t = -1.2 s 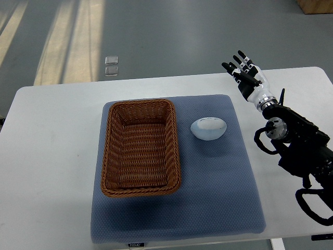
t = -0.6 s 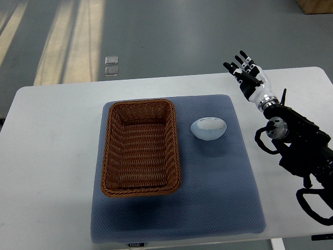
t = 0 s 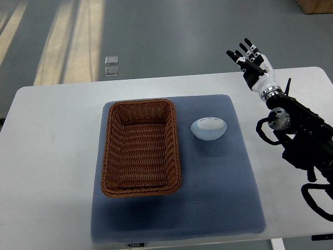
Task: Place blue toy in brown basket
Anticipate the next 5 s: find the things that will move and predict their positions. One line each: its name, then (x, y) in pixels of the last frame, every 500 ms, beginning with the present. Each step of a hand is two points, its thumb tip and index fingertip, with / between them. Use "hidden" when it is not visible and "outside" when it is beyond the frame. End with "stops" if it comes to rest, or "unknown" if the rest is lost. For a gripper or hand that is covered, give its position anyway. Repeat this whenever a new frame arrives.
pale blue egg-shaped toy: (209, 129) (209, 129) (209, 129) (209, 129) (209, 129) (209, 129) (211, 128) (205, 119) (163, 102) (145, 131) (143, 141)
black and white robot hand: (239, 62)/(228, 53) (233, 40)/(251, 8) (222, 79)/(201, 37) (229, 121)/(200, 92) (217, 139)/(188, 111) (213, 142)/(188, 120) (210, 136)/(194, 123) (198, 122)/(189, 111) (156, 105)/(145, 93) (138, 133)/(127, 122) (137, 144)/(127, 133)

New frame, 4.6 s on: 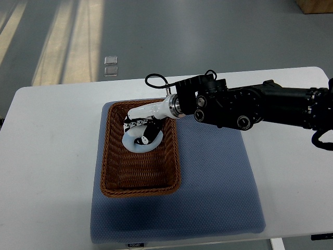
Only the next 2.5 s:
pale blue egg-shaped toy: (143, 139) (144, 141) (135, 140) stops
black and white robot hand: (135, 141)/(125, 131) (137, 145)/(127, 133) (137, 142)/(112, 112) (189, 91)/(172, 73) (234, 54)/(224, 45) (250, 67)/(241, 57)

